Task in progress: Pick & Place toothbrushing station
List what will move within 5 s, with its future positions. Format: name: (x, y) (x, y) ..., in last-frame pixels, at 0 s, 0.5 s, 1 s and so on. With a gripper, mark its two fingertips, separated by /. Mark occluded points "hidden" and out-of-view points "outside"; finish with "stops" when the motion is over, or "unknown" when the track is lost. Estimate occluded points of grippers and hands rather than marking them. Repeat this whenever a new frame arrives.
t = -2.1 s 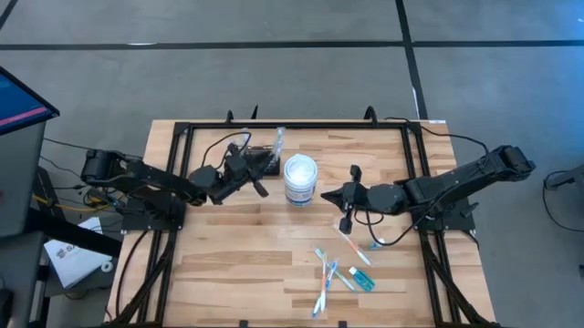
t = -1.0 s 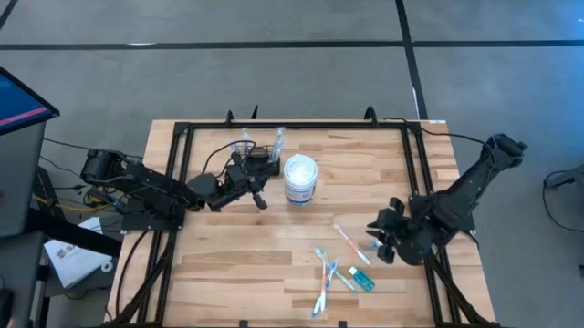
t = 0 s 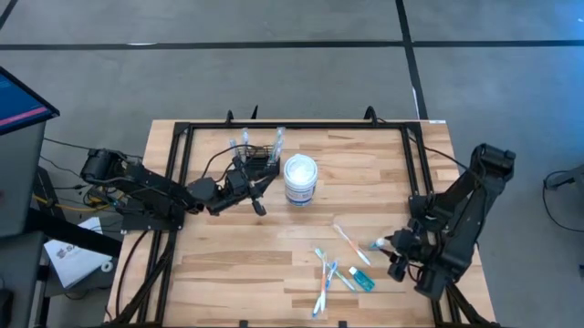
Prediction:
small teal mouthwash bottle: (377, 244) (377, 244) (377, 244) (377, 244) (377, 244) (376, 245) (375, 244) (373, 243) (354, 239) (330, 235) (308, 232)
robot's left gripper: (276, 171)/(277, 174) (276, 171)/(278, 174) (276, 171)/(278, 174) (276, 171)/(278, 174) (276, 171)/(278, 174) (276, 171)/(278, 174) (276, 171)/(278, 175) (276, 171)/(278, 175) (282, 189)/(283, 193) (283, 199)/(283, 203) (282, 206)/(281, 211)
robot's right gripper: (380, 249)/(385, 239) (380, 249)/(385, 238) (378, 249)/(383, 238) (376, 247)/(381, 237) (376, 247)/(380, 238) (377, 246)/(380, 240) (377, 244)/(379, 240) (374, 243)/(376, 239) (359, 238)/(361, 233) (332, 235)/(333, 229) (313, 235)/(313, 229)

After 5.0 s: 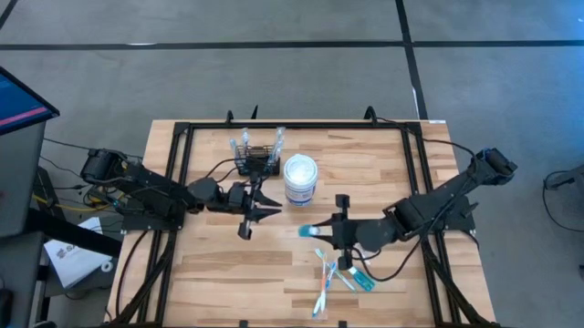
small teal mouthwash bottle: (308, 231) (305, 235) (305, 245) (304, 251) (305, 255) (307, 257) (308, 257) (308, 257) (308, 256) (308, 255) (303, 245)
robot's left gripper: (282, 206)/(281, 210) (294, 220)/(293, 223) (300, 231)/(298, 234) (296, 239)/(293, 242) (304, 241)/(295, 249) (311, 254)/(300, 260) (310, 258)/(303, 262) (310, 258)/(304, 261) (309, 258)/(305, 261) (309, 258)/(305, 260) (306, 248)/(303, 250)
robot's right gripper: (313, 235)/(313, 229) (310, 239)/(309, 232) (311, 248)/(310, 242) (311, 254)/(309, 247) (312, 257)/(309, 251) (314, 258)/(311, 252) (313, 257)/(311, 251) (314, 257)/(311, 251) (314, 257)/(311, 250) (315, 257)/(312, 250) (319, 250)/(316, 242)

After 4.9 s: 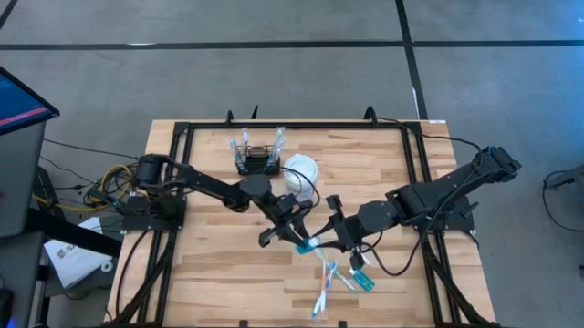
small teal mouthwash bottle: (308, 245) (273, 244) (267, 215) (273, 211) (279, 207) (283, 207) (286, 208) (289, 209) (290, 209) (287, 207) (282, 205)
robot's left gripper: (307, 250)/(304, 253) (276, 242)/(274, 245) (269, 213)/(268, 217) (270, 203)/(270, 207) (269, 202)/(269, 207) (290, 207)/(291, 211) (290, 206)/(291, 211) (290, 206)/(290, 210) (290, 205)/(291, 212) (286, 202)/(286, 211) (281, 202)/(281, 209)
robot's right gripper: (319, 250)/(316, 242) (322, 252)/(319, 245) (321, 248)/(318, 241) (313, 228)/(313, 221) (305, 221)/(305, 213) (297, 220)/(297, 212) (292, 214)/(293, 206) (289, 213)/(289, 205) (289, 210)/(289, 209) stops

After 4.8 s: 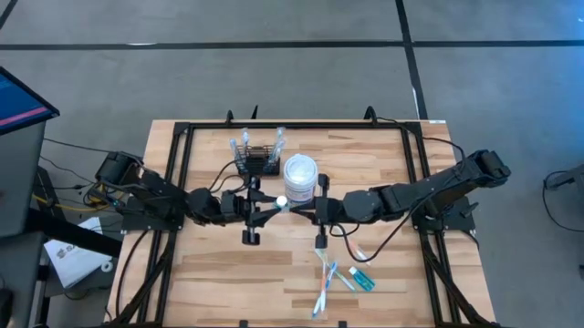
small teal mouthwash bottle: (282, 204) (283, 206) (284, 208) (291, 209) (294, 210) (296, 210) stops
robot's left gripper: (281, 200)/(281, 209) (280, 205)/(280, 208) (283, 208)/(283, 212) (288, 207)/(288, 212) (295, 209)/(295, 214) (296, 205)/(295, 215) (297, 206)/(297, 217) (294, 201)/(293, 210) (296, 205)/(294, 216) (297, 203)/(294, 216) (307, 204)/(305, 217)

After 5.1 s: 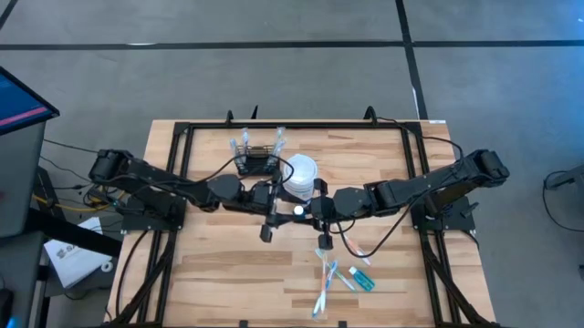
small teal mouthwash bottle: (298, 213) (299, 213) (299, 213) (299, 213) (290, 212) (270, 192) (264, 177) (261, 166) (260, 160) (259, 157) (258, 154)
robot's left gripper: (307, 204)/(305, 216) (306, 206)/(305, 215) (306, 207)/(305, 214) (306, 207)/(305, 214) (297, 206)/(296, 213) (273, 184)/(275, 189) (260, 164)/(263, 168) (258, 154)/(262, 157) (258, 149)/(263, 152) stops

